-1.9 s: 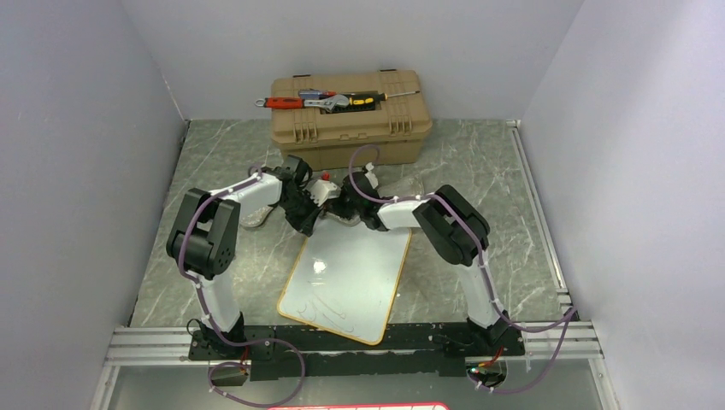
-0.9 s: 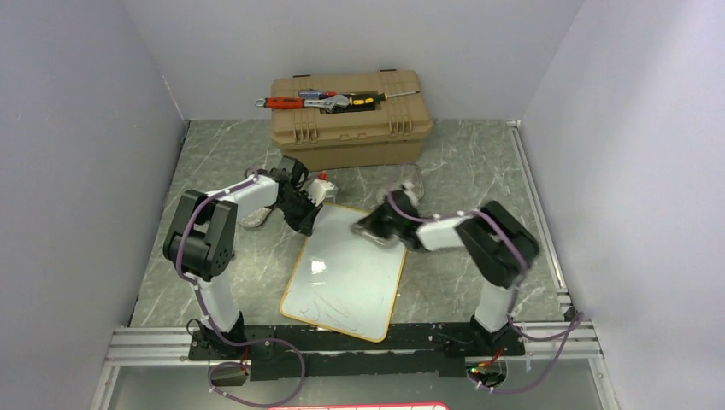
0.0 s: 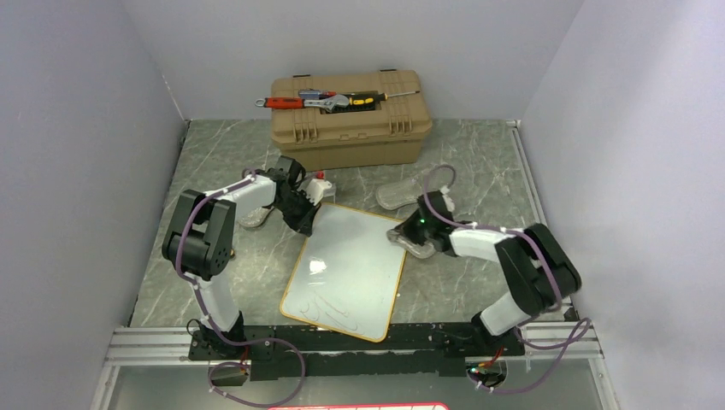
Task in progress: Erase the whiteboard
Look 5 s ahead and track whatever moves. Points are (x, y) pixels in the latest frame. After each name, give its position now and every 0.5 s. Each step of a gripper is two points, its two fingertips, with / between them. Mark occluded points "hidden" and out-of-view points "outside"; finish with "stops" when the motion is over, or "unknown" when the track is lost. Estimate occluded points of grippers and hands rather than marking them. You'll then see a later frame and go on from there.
yellow-framed whiteboard: (346, 273) (346, 273) (346, 273) (346, 273) (346, 273) (344, 274) (341, 277) (337, 275) (341, 256) (344, 249) (344, 249)
grey sponge pad: (411, 243) (388, 226) (413, 235) (413, 242) (374, 254) (341, 265) (336, 272) (353, 274) (364, 250) (357, 248) (345, 258)
robot's left gripper: (308, 234)/(309, 234) (309, 234)/(309, 234) (309, 234)/(309, 234) (309, 234)/(309, 234) (309, 234)/(309, 235) (309, 234)/(309, 235) (309, 235)/(309, 235) (305, 235)/(305, 235) (294, 226)/(294, 226) (301, 240)/(303, 242) (307, 248)/(307, 248)
robot's right gripper: (398, 231)/(398, 231) (373, 217)/(373, 217) (401, 225)/(401, 225) (374, 217)/(375, 217) (366, 256)/(366, 256) (364, 264)/(364, 264) (313, 270)/(313, 270) (346, 278)/(347, 278) (344, 239)/(345, 239) (373, 246)/(373, 246) (365, 277)/(365, 277)

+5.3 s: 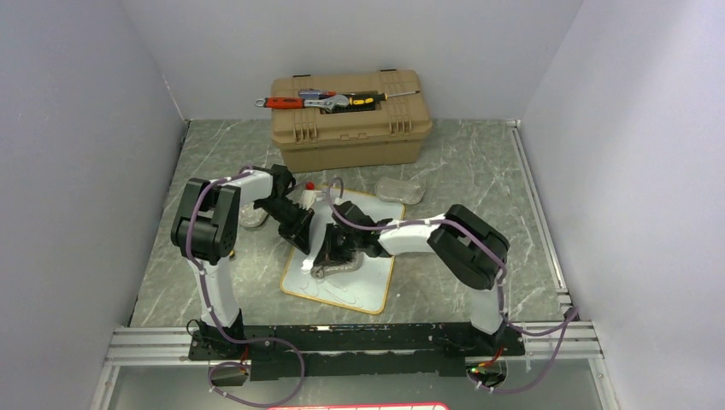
grey sponge pad: (336, 265) (373, 289) (369, 297) (355, 299) (350, 300) (376, 308) (378, 308) (363, 301) (351, 293) (345, 285) (339, 277)
robot's left gripper: (308, 252)/(308, 252) (308, 252)/(308, 252) (307, 252)/(307, 252) (307, 253)/(307, 253) (307, 252)/(307, 252) (306, 253)/(306, 253) (305, 253)/(305, 253) (305, 253)/(305, 253) (292, 232)/(296, 234) (297, 228)/(302, 231) (301, 232)/(302, 232)
robot's right gripper: (318, 264)/(318, 264) (345, 281)/(345, 282) (341, 294)/(342, 294) (303, 289)/(304, 289) (357, 304)/(358, 304) (339, 300)/(340, 300) (363, 305)/(364, 306) (299, 288)/(300, 288) (330, 287)/(330, 287) (328, 285)/(328, 286) (297, 256)/(297, 256)

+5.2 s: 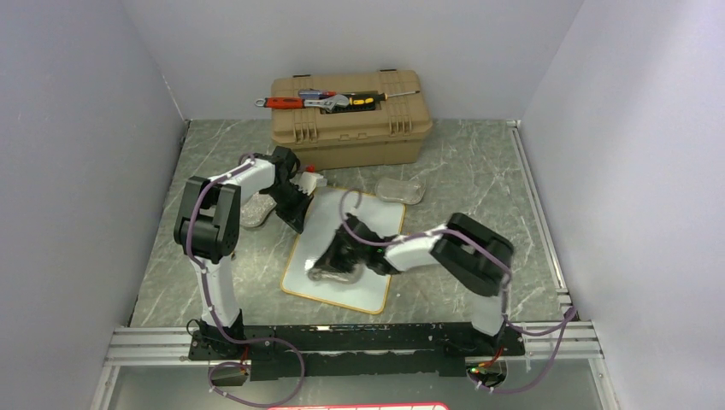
grey sponge pad: (335, 273) (311, 280) (336, 273) (319, 276) (308, 275) (332, 276) (369, 284) (377, 298) (386, 303) (397, 305) (387, 287)
robot's right gripper: (317, 265)/(317, 266) (289, 277)/(290, 277) (291, 260)/(291, 260) (313, 263)/(314, 263) (316, 274)/(316, 275) (299, 281)/(299, 281) (311, 270)/(312, 270) (346, 288)/(346, 288) (318, 284)/(319, 284) (374, 293)/(375, 293) (369, 278)/(369, 278)

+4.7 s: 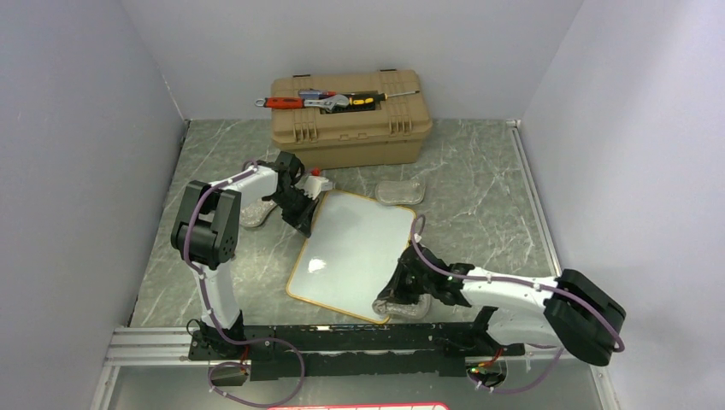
grey sponge pad: (402, 306) (388, 276) (378, 249) (372, 231) (380, 244) (364, 262) (375, 257) (371, 220) (369, 228) (425, 240) (433, 229)
robot's left gripper: (309, 236)/(309, 236) (309, 236)/(309, 236) (309, 236)/(309, 236) (309, 236)/(309, 236) (309, 236)/(309, 236) (309, 236)/(309, 236) (309, 236)/(309, 236) (308, 236)/(308, 236) (308, 235)/(308, 235) (285, 221)/(290, 226) (239, 188)/(265, 208)
robot's right gripper: (381, 297)/(382, 297) (337, 250)/(338, 250) (381, 247)/(381, 248) (345, 220)/(345, 220) (363, 227)/(363, 227) (385, 277)/(385, 277) (326, 239)/(326, 240) (363, 207)/(363, 207) (350, 229)/(350, 229) (408, 232)/(408, 232) (432, 223)/(433, 223)

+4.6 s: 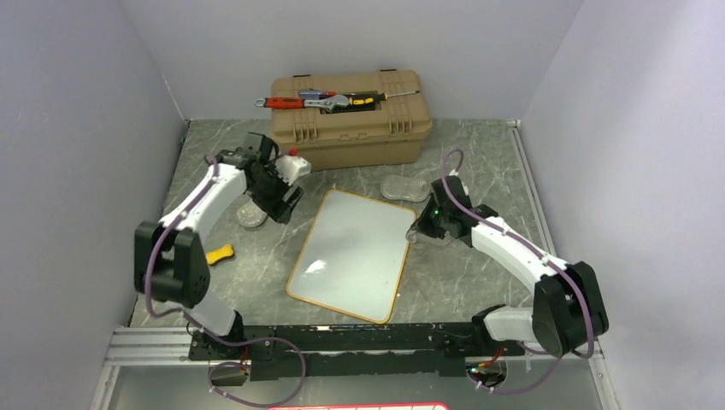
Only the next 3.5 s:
grey sponge pad: (431, 232) (434, 228) (437, 223) stops
grey sponge pad: (259, 208) (259, 208) (259, 208) (260, 203) (262, 195) stops
robot's left gripper: (272, 206)/(288, 221) (238, 193)/(265, 212) (232, 202)/(260, 218) (212, 204)/(243, 207) (229, 207)/(257, 209) (235, 210)/(262, 212) (235, 199)/(262, 202) (235, 199)/(262, 202)
robot's right gripper: (415, 226)/(416, 227) (432, 224)/(432, 224) (424, 212)/(440, 221) (454, 194)/(481, 212) (482, 209)/(509, 227) (478, 204)/(508, 218) (474, 195)/(504, 205) (473, 195)/(503, 205)

